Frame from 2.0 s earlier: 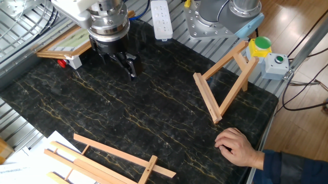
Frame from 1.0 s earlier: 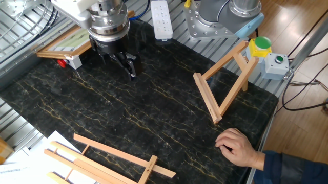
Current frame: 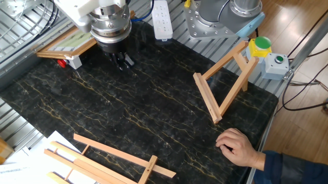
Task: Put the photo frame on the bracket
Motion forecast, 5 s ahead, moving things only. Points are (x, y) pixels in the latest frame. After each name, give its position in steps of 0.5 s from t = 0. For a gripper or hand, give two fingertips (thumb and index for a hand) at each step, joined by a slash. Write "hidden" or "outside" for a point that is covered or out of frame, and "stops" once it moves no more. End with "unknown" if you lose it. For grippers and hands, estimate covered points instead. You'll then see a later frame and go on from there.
black two-finger gripper: (114, 56)/(122, 71) (112, 53)/(119, 66) (104, 50)/(113, 63) (94, 47)/(104, 61) (90, 41)/(99, 55) (89, 33)/(98, 47) (90, 28)/(98, 42) (93, 27)/(101, 41) (94, 28)/(103, 42) (99, 33)/(108, 48) (103, 30)/(116, 45)

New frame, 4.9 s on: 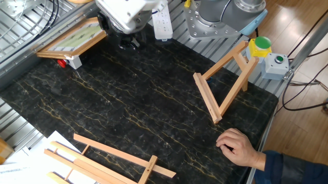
wooden photo frame: (76, 39) (76, 39) (76, 39) (76, 39) (76, 39) (76, 39) (76, 39) (74, 38) (72, 37) (69, 36) (68, 35)
black two-finger gripper: (103, 30)/(116, 45) (103, 29)/(116, 43) (101, 28)/(114, 41) (96, 29)/(108, 42) (91, 31)/(104, 43) (88, 32)/(102, 43) (87, 30)/(98, 40) (85, 28)/(93, 35) (83, 24)/(89, 29) (80, 21)/(84, 25) (77, 19)/(82, 23)

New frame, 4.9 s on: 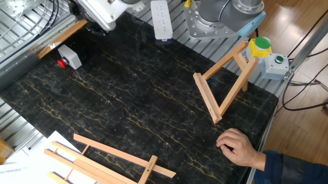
wooden photo frame: (68, 35) (67, 34) (65, 33) (63, 29) (62, 28) (61, 28) (59, 27) (59, 25) (64, 21) (68, 18) (71, 16)
black two-finger gripper: (77, 19)/(82, 23) (75, 17)/(80, 21) (73, 15)/(77, 19) (70, 9)/(76, 12) (71, 7)/(76, 10) (69, 5)/(74, 8) outside outside outside outside outside

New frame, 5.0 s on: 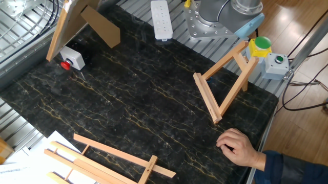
wooden photo frame: (71, 16) (71, 20) (69, 25) (68, 29) (68, 30) (73, 26) (80, 22) (89, 16) (109, 21) (128, 30) (143, 43)
switch box with red button: (74, 57) (74, 57) (74, 58) (74, 58) (75, 58) (79, 59) (90, 61) (92, 62) stops
black two-finger gripper: outside outside (82, 4)/(88, 7) (79, 6)/(85, 10) (77, 9)/(83, 12) outside outside outside outside outside (140, 12)/(145, 14)

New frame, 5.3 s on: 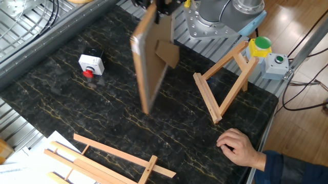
wooden photo frame: (153, 53) (159, 60) (152, 58) (140, 58) (137, 62) (151, 58) (175, 52) (186, 47) (180, 44) (173, 46) (167, 51)
small wooden easel: (227, 81) (227, 81) (227, 81) (227, 81) (227, 81) (227, 81) (227, 81) (227, 81) (222, 67) (218, 58) (217, 58)
black two-finger gripper: (151, 21)/(157, 23) (156, 29)/(162, 30) (149, 30)/(155, 30) (137, 28)/(143, 28) (136, 32)/(142, 30) (151, 26)/(157, 25) (177, 18)/(184, 17) (191, 14)/(197, 13) (187, 12)/(192, 10) (179, 15)/(184, 12) (172, 20)/(177, 16)
human hand: (221, 146)/(217, 146) (221, 146)/(217, 146) (222, 145)/(218, 144) (224, 142)/(219, 142) (224, 142)/(219, 142) (225, 141)/(220, 140) (227, 132)/(226, 127) (224, 117)/(222, 108) (220, 96)/(216, 89) (223, 98)/(218, 94) (227, 119)/(224, 116)

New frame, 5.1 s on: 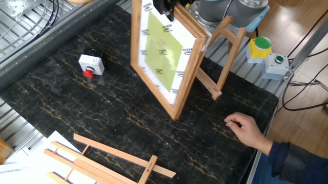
wooden photo frame: (166, 52) (177, 44) (188, 36) (198, 29) (212, 27) (220, 35) (213, 31) (212, 33) (211, 35) (213, 37) (216, 38)
small wooden easel: (216, 58) (216, 58) (216, 58) (216, 58) (216, 58) (216, 58) (216, 58) (217, 61) (217, 65) (215, 64) (212, 60)
black two-finger gripper: (171, 20)/(176, 17) outside outside outside outside outside outside outside (222, 4)/(225, 1) (224, 5)/(228, 1) (228, 6)/(232, 2)
human hand: (228, 123)/(225, 121) (229, 123)/(225, 121) (230, 123)/(226, 121) (231, 123)/(226, 121) (231, 122)/(226, 121) (231, 122)/(227, 121) (232, 104)/(232, 97) (227, 104)/(228, 96) (222, 104)/(223, 96) (218, 103)/(220, 94) (214, 100)/(218, 92)

